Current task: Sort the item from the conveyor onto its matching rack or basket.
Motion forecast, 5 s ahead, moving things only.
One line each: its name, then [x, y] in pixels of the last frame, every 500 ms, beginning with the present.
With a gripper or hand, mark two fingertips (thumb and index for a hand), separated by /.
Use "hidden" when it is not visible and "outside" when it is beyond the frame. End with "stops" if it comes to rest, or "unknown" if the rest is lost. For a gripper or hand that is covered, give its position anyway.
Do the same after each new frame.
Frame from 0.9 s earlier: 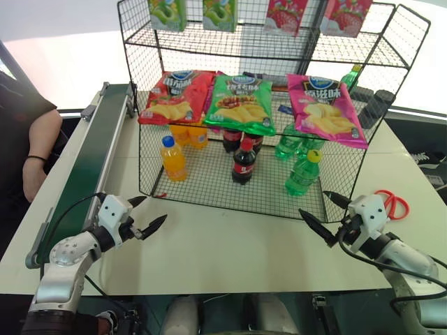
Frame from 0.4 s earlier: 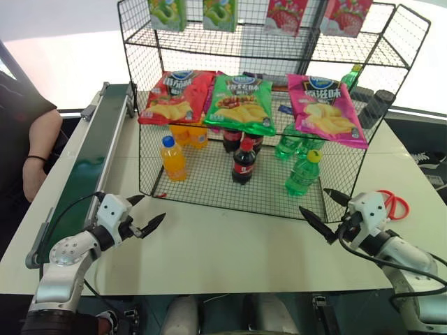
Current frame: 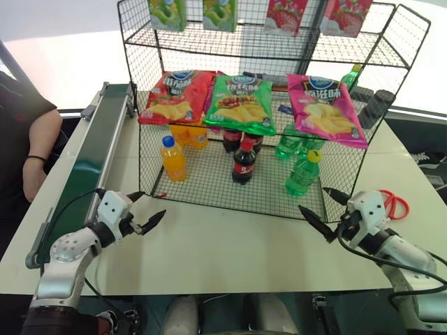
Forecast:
green soda bottle with yellow cap: [303, 174] [303, 174] [303, 174] [275, 180] [247, 187] [75, 79] [72, 63] [102, 76] [96, 90] [90, 105] [80, 127]
left gripper: [145, 192]/[166, 209] [145, 192]/[166, 209] [145, 192]/[167, 209] [146, 192]/[168, 210] [147, 192]/[168, 210] [147, 190]/[169, 207] [125, 175]/[150, 187] [88, 167]/[119, 171] [73, 175]/[106, 174] [64, 181]/[98, 177] [64, 180]/[98, 175]
right gripper: [298, 204]/[322, 188] [296, 204]/[321, 187] [293, 204]/[318, 188] [292, 205]/[316, 188] [291, 206]/[314, 188] [289, 205]/[312, 187] [282, 203]/[305, 184] [268, 206]/[288, 185] [240, 222]/[257, 195] [218, 236]/[231, 202] [214, 238]/[227, 202]
human hand: [40, 193]/[32, 202] outside [236, 171]/[250, 170] [232, 175]/[246, 167] [228, 179]/[242, 165] [47, 43]/[59, 34] [49, 34]/[60, 28] [87, 57]/[98, 52] outside outside outside

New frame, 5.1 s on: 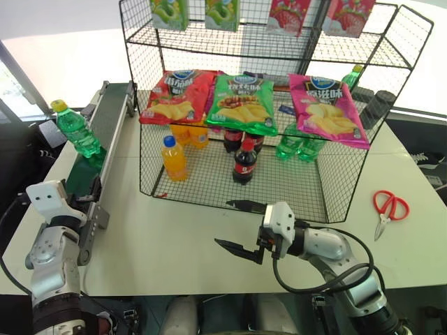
green soda bottle with yellow cap: [78, 131] [66, 158] [49, 179] [82, 144] [163, 177] [212, 201] [222, 201] [231, 200] [262, 186] [299, 173] [305, 171]
left gripper: [64, 179]/[98, 175] [54, 178]/[89, 172] [50, 179]/[76, 173] [90, 148]/[121, 144] [174, 179]/[192, 189] [222, 202]/[231, 221] [232, 204]/[238, 225] [239, 199]/[244, 228] [224, 194]/[232, 225] [213, 191]/[226, 219] [213, 191]/[227, 219]
right gripper: [214, 239]/[226, 202] [212, 237]/[223, 202] [212, 238]/[223, 202] [214, 237]/[225, 201] [219, 221]/[231, 187] [220, 212]/[233, 181] [220, 213]/[231, 183] [220, 212]/[230, 185] [250, 191]/[266, 172] [287, 170]/[309, 162] [292, 166]/[320, 161]

